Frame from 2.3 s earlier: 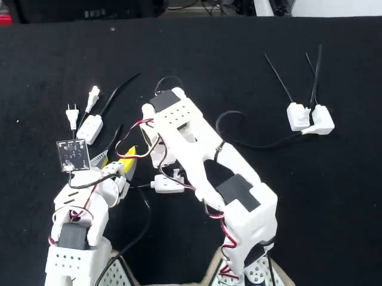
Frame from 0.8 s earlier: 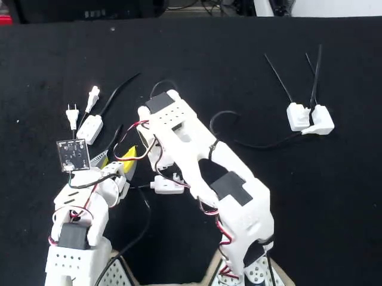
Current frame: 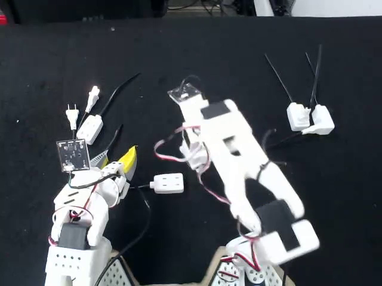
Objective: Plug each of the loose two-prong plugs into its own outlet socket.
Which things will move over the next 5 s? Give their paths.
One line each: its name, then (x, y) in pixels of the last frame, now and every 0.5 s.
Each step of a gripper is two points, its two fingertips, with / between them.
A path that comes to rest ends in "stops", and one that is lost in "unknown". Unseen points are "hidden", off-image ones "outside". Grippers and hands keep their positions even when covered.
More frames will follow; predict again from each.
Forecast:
left gripper: (108, 150)/(135, 146) (108, 150)/(135, 146) (108, 150)/(135, 146) (108, 150)/(135, 146) (108, 150)/(135, 146) (109, 150)/(137, 147) (127, 158)/(155, 163) (127, 158)/(154, 162) (127, 157)/(154, 163) (132, 158)/(159, 168) (131, 155)/(158, 165)
right gripper: (195, 165)/(203, 161) (199, 173)/(207, 169) (199, 178)/(207, 173) (200, 182)/(208, 177) (199, 173)/(207, 169) (165, 177)/(171, 170) (166, 176)/(172, 169) (166, 177)/(172, 170) (165, 181)/(171, 175) (163, 179)/(169, 173) (164, 177)/(170, 171)

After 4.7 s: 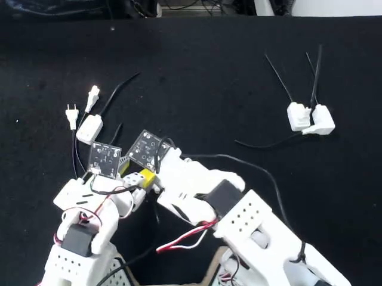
left gripper: (131, 156)/(159, 167) (131, 154)/(157, 163) (131, 153)/(157, 160) (131, 153)/(157, 159) (124, 155)/(152, 159) (121, 155)/(148, 159) stops
right gripper: (163, 178)/(169, 172) (165, 176)/(171, 170) (167, 175)/(174, 169) (167, 175)/(175, 169) (180, 173)/(187, 167) (183, 170)/(191, 166) (175, 172)/(184, 169) (175, 172)/(184, 170) (174, 173)/(183, 171) stops

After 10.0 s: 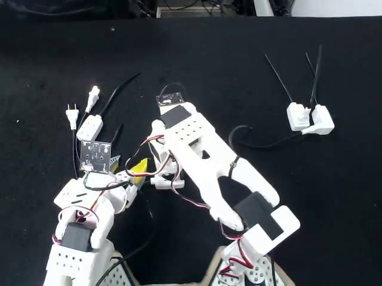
white two-prong plug with black cord: (178, 175) (183, 174) (187, 173) (191, 174) (190, 173) (192, 171) hidden hidden hidden hidden hidden
left gripper: (120, 155)/(147, 158) (117, 155)/(144, 157) (115, 155)/(143, 156) (115, 155)/(143, 156) (115, 155)/(143, 156) (115, 155)/(143, 156) (115, 155)/(143, 156) (115, 155)/(143, 156) (114, 153)/(142, 154) (116, 147)/(144, 149) (122, 147)/(149, 154)
right gripper: (173, 172)/(182, 169) (177, 170)/(186, 167) (181, 171)/(190, 166) (186, 172)/(193, 166) (185, 171)/(192, 165) (186, 169)/(194, 163) (205, 164)/(213, 159) (210, 167)/(218, 162) (196, 168)/(203, 162) (175, 173)/(182, 167) (165, 177)/(171, 171)

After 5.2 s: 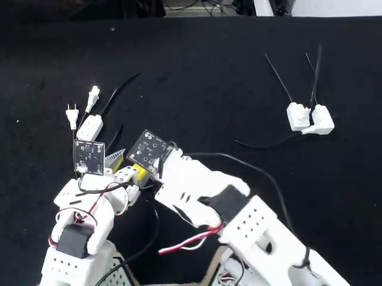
left gripper: (125, 149)/(152, 158) (123, 149)/(150, 156) (122, 149)/(149, 155) (122, 149)/(149, 154) (110, 156)/(137, 156) (96, 163)/(122, 157) (90, 166)/(116, 158) stops
right gripper: (164, 178)/(169, 171) (166, 174)/(172, 168) (166, 173)/(173, 167) (167, 173)/(174, 167) (172, 171)/(180, 166) (179, 168)/(187, 164) (180, 169)/(189, 165) (178, 172)/(187, 168) (177, 172)/(186, 169) (178, 172)/(187, 169) (180, 172)/(189, 169)

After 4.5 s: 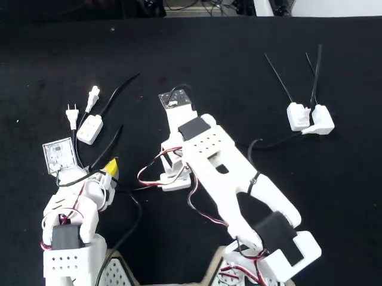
white two-prong plug with black cord: (183, 175) (186, 175) (188, 174) (190, 178) (189, 173) (190, 172) (188, 168) (185, 168) (185, 166) (187, 162) (187, 163)
right gripper: (178, 172)/(187, 169) (180, 172)/(189, 169) (183, 171)/(192, 169) (185, 175)/(194, 172) (183, 170)/(192, 168) (184, 169)/(193, 166) (182, 165)/(191, 162) (179, 164)/(188, 161) (180, 161)/(189, 159) (182, 158)/(191, 156) (182, 159)/(191, 156)

